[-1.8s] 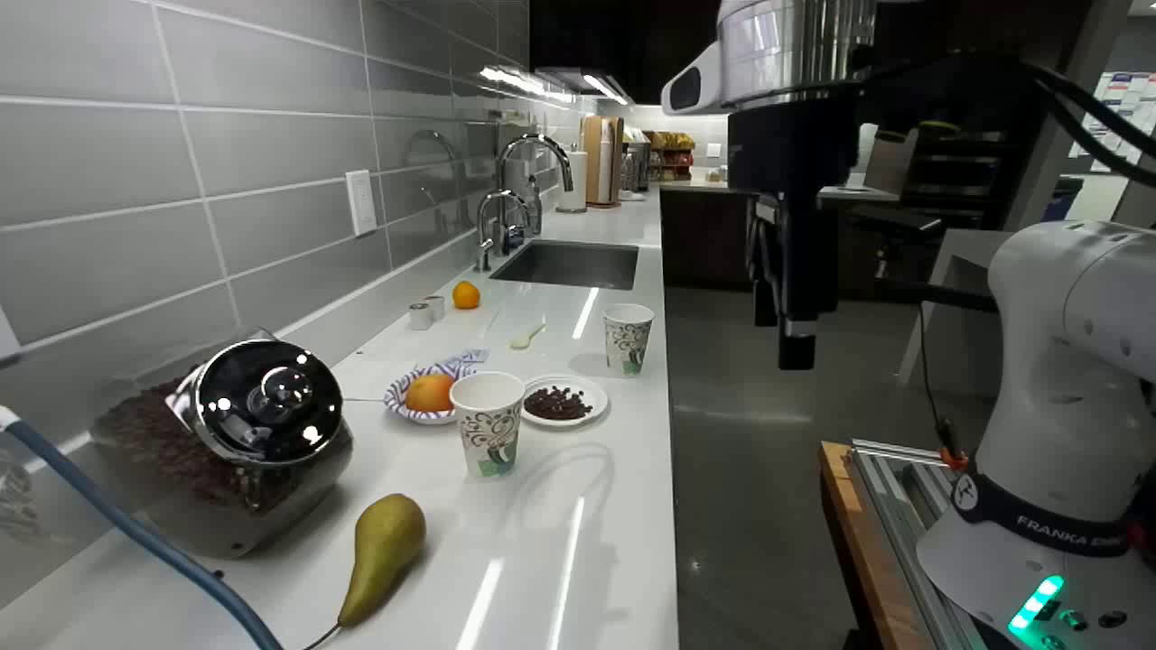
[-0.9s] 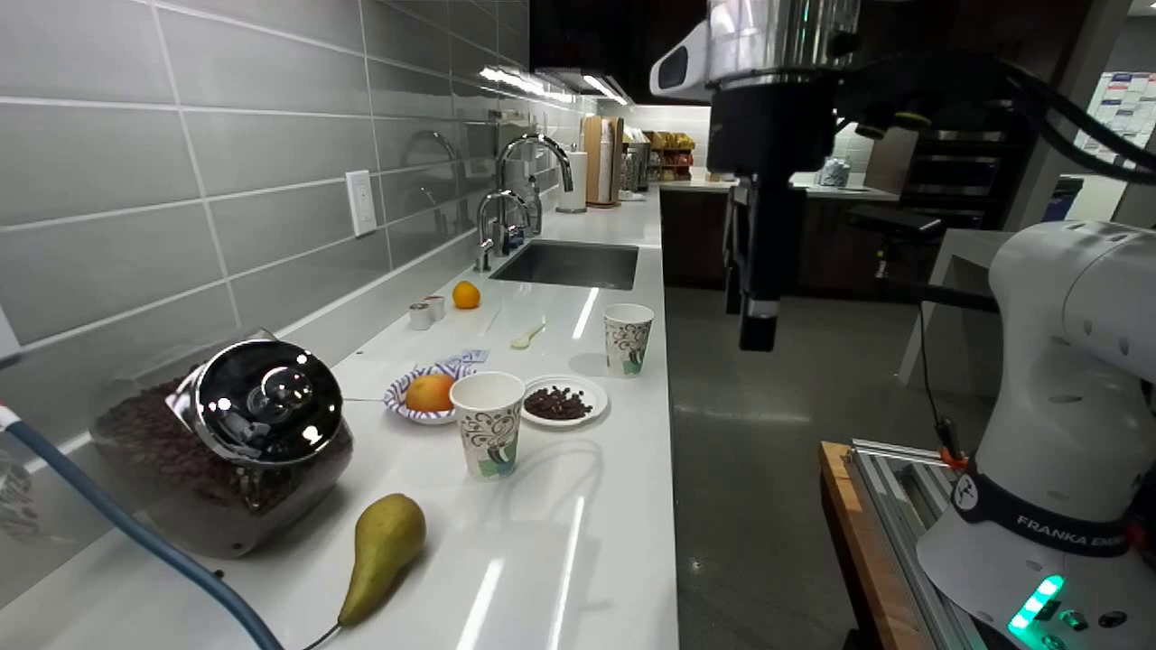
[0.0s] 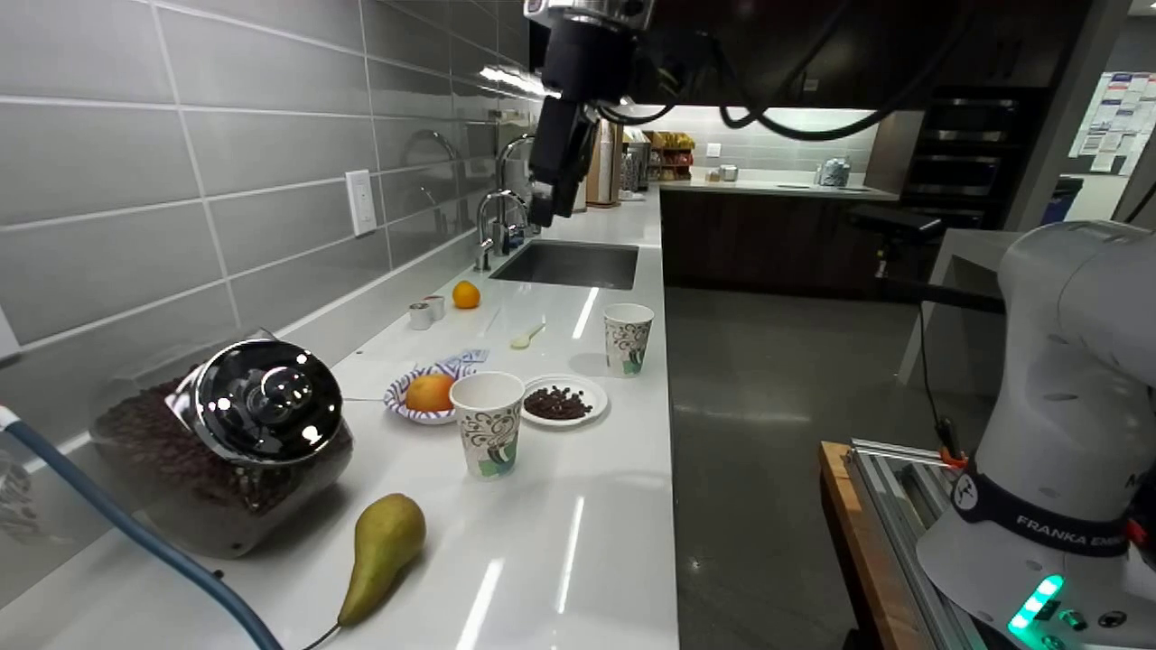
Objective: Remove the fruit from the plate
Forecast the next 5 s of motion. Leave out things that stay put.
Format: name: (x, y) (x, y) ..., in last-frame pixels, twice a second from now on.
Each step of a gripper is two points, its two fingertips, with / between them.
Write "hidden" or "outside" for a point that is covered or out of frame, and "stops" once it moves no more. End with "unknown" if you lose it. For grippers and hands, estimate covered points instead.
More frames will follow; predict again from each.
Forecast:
gripper: (560, 215)/(540, 222) (498, 241)/(468, 249) (476, 255)/(444, 264) (473, 263)/(441, 274) (471, 306)/(442, 320) (463, 341)/(436, 358) (457, 355)/(432, 372) (455, 364)/(430, 382) (456, 371)/(432, 389) (452, 380)/(429, 399) (448, 390)/(430, 409)

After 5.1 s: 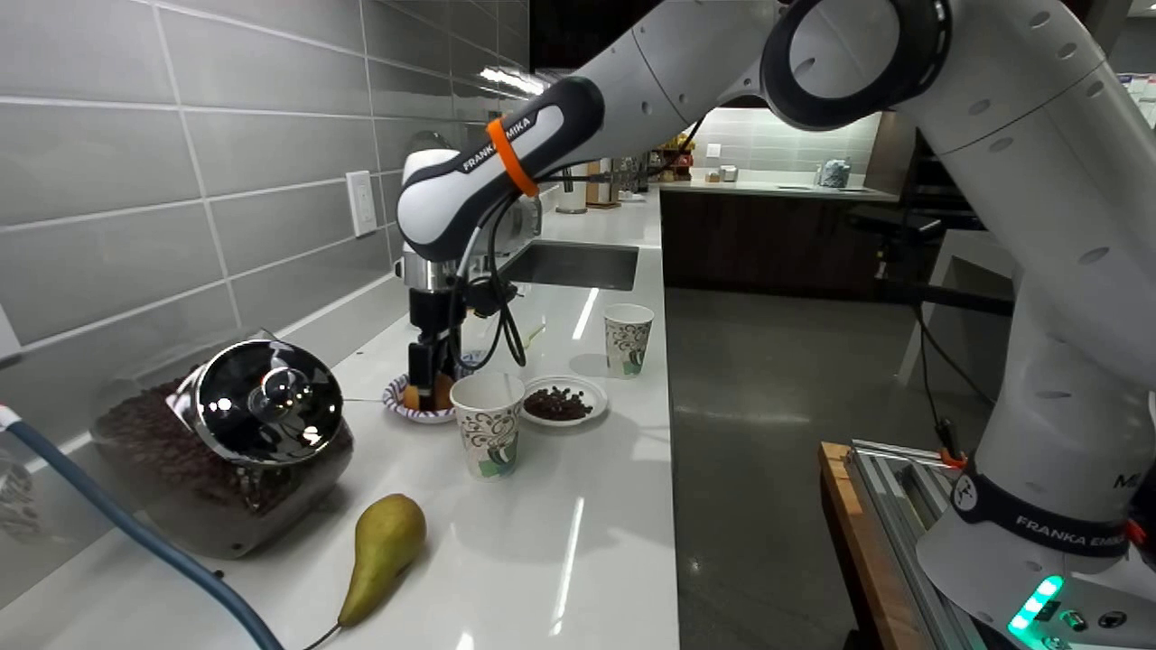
round orange-red fruit: (428, 395) (422, 392) (419, 341) (429, 248) (438, 238) (436, 247) (437, 267) (437, 289) (435, 307) stops
gripper: (447, 389)/(429, 408) (441, 388)/(423, 409) (436, 334)/(416, 352) (450, 250)/(423, 248) (459, 245)/(432, 237) (454, 255)/(426, 250) (454, 273)/(426, 271) (455, 294)/(427, 295) (454, 309)/(427, 313) stops

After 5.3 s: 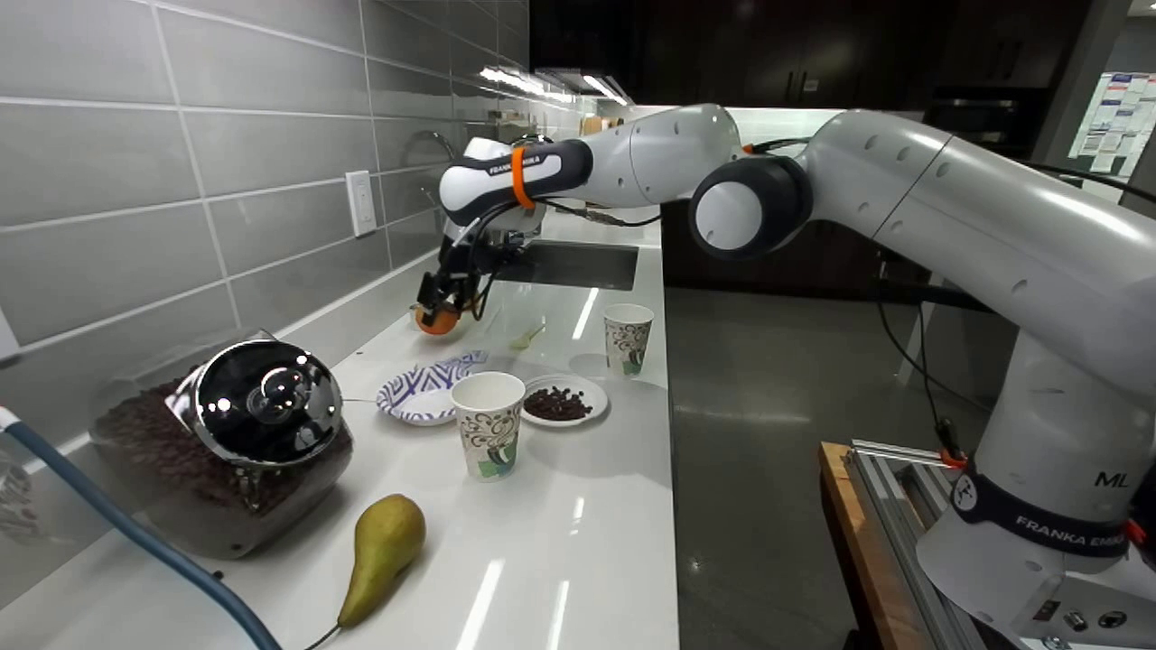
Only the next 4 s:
gripper: (454, 317)/(428, 323) (458, 324)/(432, 330) (466, 326)/(437, 331) (470, 324)/(439, 330) (469, 324)/(444, 335) (477, 329)/(461, 345) (496, 321)/(482, 336) (516, 315)/(495, 327) (516, 330)/(483, 334)

